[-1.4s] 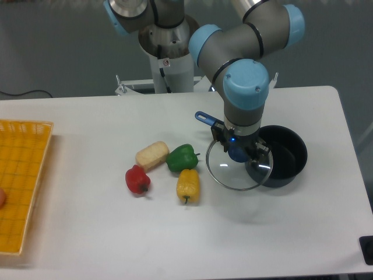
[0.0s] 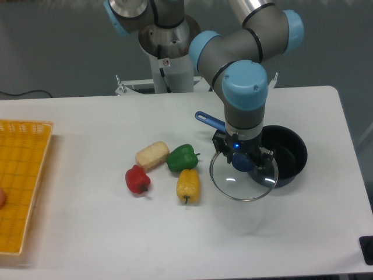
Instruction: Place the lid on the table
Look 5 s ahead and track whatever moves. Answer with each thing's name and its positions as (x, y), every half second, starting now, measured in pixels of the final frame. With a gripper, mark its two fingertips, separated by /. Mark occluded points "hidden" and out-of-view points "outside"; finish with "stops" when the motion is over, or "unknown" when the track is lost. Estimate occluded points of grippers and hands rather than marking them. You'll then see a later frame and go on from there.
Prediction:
glass lid with blue knob: (244, 171) (247, 178) (249, 183) (252, 191) (251, 198) (251, 202) (251, 206) (248, 210) (244, 212) (241, 212) (239, 213)
gripper: (254, 170)/(231, 161) (259, 176)/(235, 170) (260, 179)/(236, 174) (263, 187)/(238, 184) (263, 197)/(239, 196) (259, 200)/(239, 201) (259, 203)/(240, 204) (261, 207)/(242, 209) (254, 210)/(236, 212) (251, 211)/(233, 212) (249, 210)/(230, 211)

